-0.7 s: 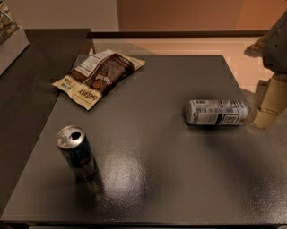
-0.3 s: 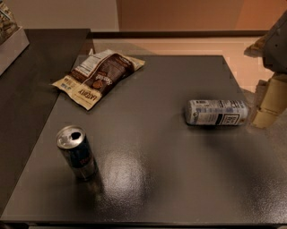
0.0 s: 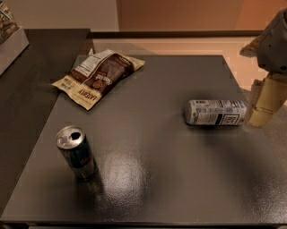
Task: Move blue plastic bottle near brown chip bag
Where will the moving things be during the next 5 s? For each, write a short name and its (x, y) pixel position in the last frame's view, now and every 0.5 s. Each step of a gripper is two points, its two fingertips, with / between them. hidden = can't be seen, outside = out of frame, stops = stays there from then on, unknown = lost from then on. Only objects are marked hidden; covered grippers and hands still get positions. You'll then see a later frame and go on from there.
clear plastic bottle with blue and white label: (222, 113) (222, 113) (222, 113) (222, 113) (222, 113) (221, 112) (219, 110) (206, 97) (186, 87) (168, 81) (157, 80)
robot gripper: (249, 128)/(241, 53) (235, 127)/(226, 57) (228, 130)/(217, 64) (224, 134)/(212, 73) (220, 134)/(210, 85) (217, 129)/(209, 96) (214, 123)/(209, 101) (201, 110)/(197, 88) (182, 100)/(179, 78) (164, 93)/(162, 73) (153, 91)/(152, 72)

